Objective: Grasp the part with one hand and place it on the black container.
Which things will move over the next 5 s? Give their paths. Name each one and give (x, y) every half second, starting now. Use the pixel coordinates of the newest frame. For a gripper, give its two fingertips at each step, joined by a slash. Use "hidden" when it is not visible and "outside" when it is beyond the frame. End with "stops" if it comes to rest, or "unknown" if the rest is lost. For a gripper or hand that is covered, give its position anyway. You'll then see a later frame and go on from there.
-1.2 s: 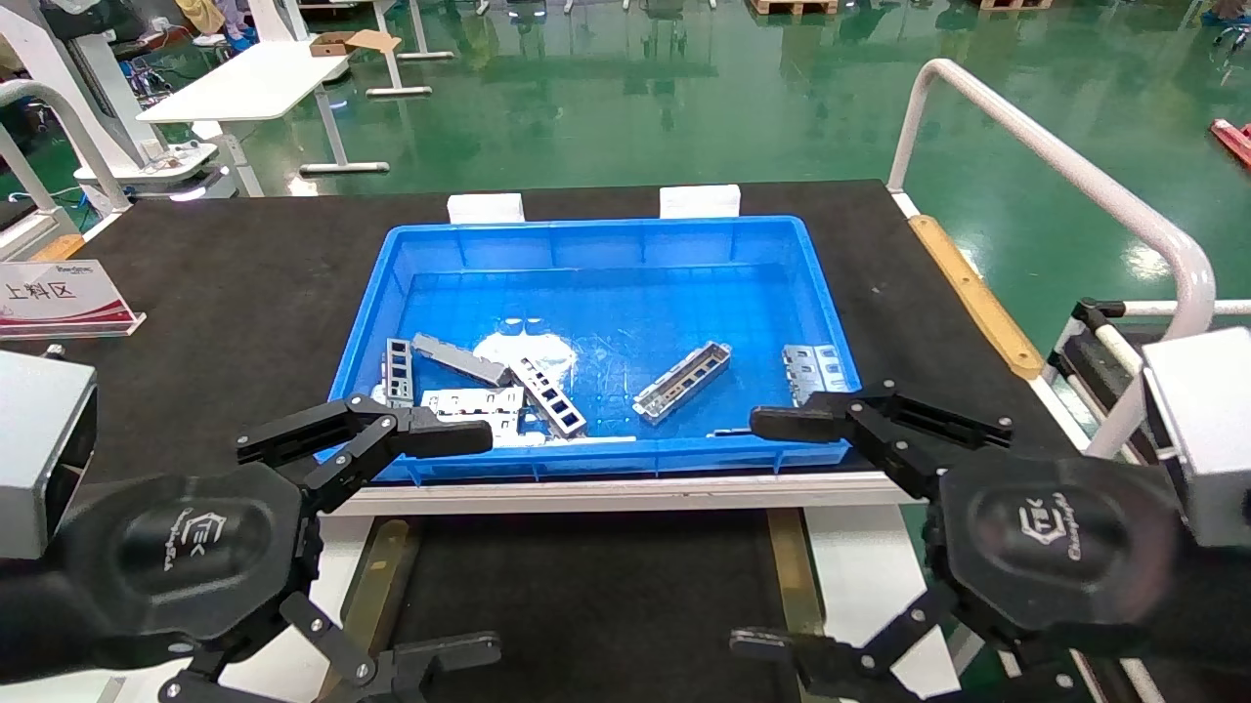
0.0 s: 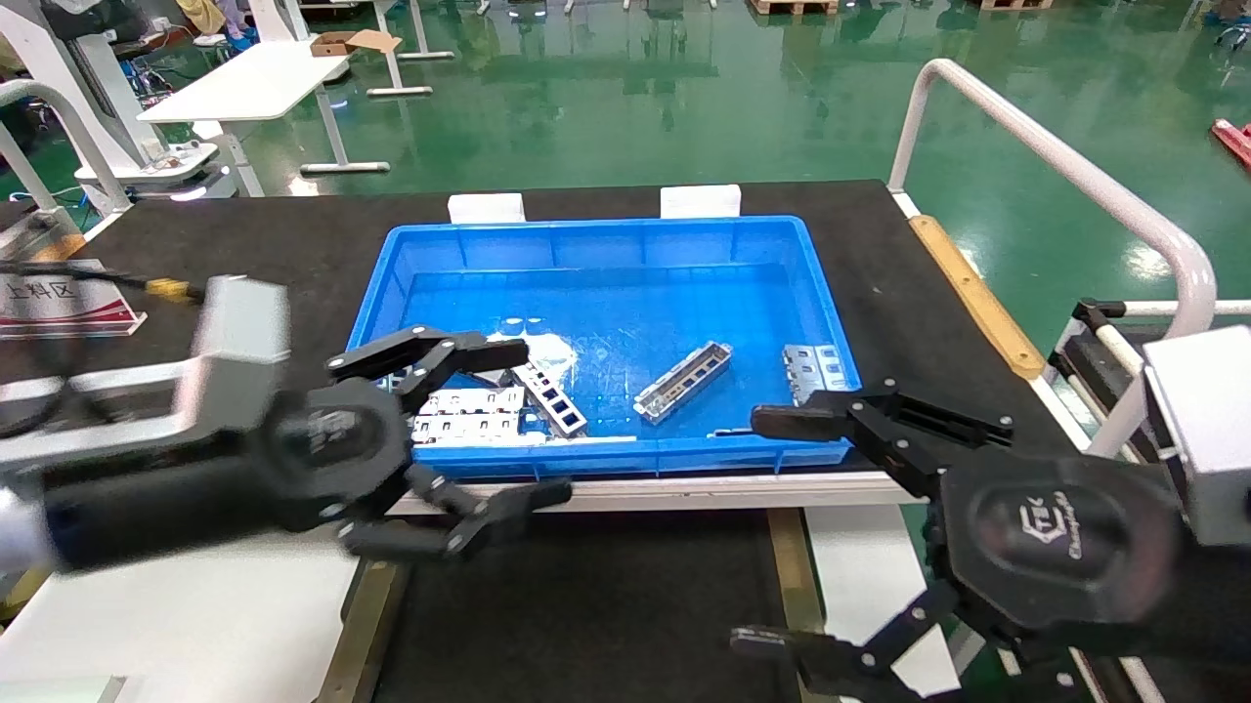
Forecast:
perforated gray metal bracket: (682, 383) (682, 383) (682, 383) (682, 383) (684, 387) (684, 375) (661, 299) (695, 356) (683, 517) (590, 634) (541, 578)
robot's left gripper: (532, 452)/(505, 346) (639, 357)/(596, 295) (665, 375)/(622, 321) (657, 402)/(614, 350) (660, 417)/(620, 371) (660, 399)/(632, 371) (642, 316)/(627, 306) (657, 332)/(645, 317) (588, 563)/(581, 542) (545, 648)/(533, 636) (520, 601)/(504, 601)
robot's right gripper: (760, 612)/(769, 443) (760, 612)/(769, 443) (760, 612)/(769, 443) (760, 612)/(769, 443) (756, 606)/(766, 446) (740, 575)/(748, 466) (731, 537)/(734, 495) (730, 520)/(731, 511) stops

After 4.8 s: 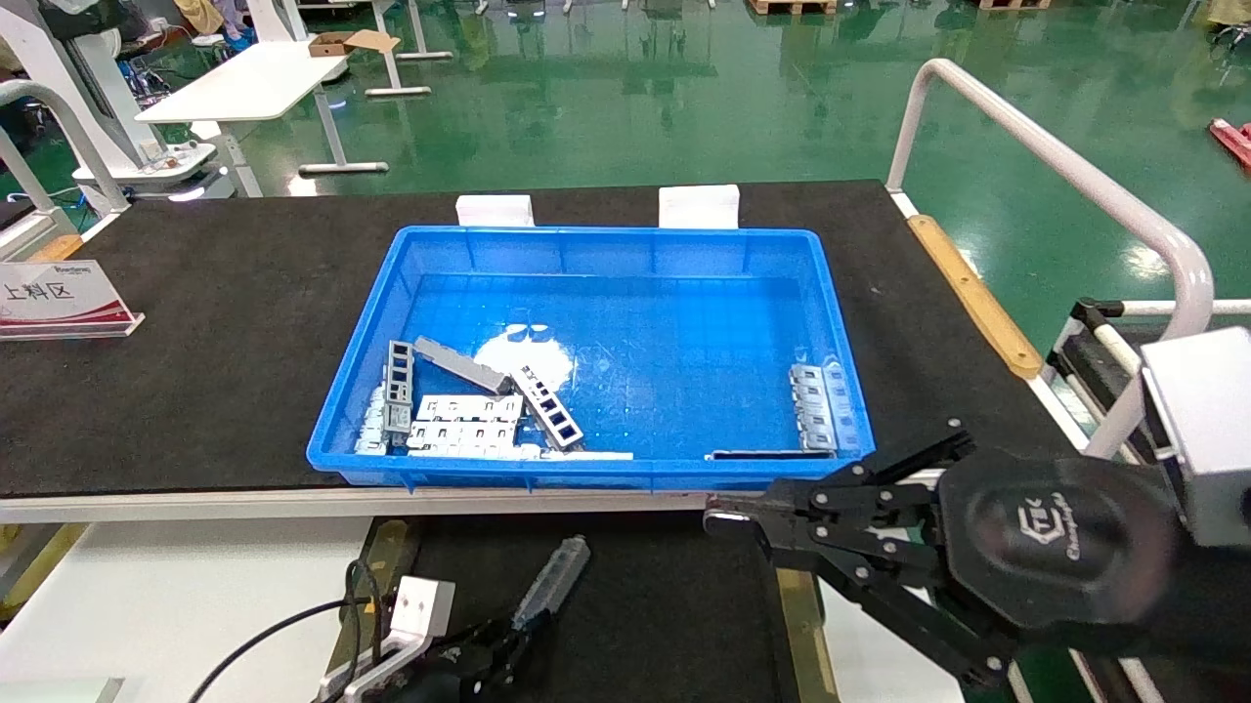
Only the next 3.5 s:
robot's left gripper: (529, 608)/(514, 604) (520, 606)/(504, 608) (535, 610)/(517, 614) (535, 606)/(502, 606) (568, 653)/(520, 616) (580, 684)/(539, 600) (580, 633)/(545, 531) (590, 527)/(554, 421)
robot's right gripper: (730, 520)/(731, 511) (730, 520)/(731, 511) (730, 522)/(731, 509) (732, 544)/(736, 490) (743, 583)/(752, 461) (758, 608)/(767, 445) stops

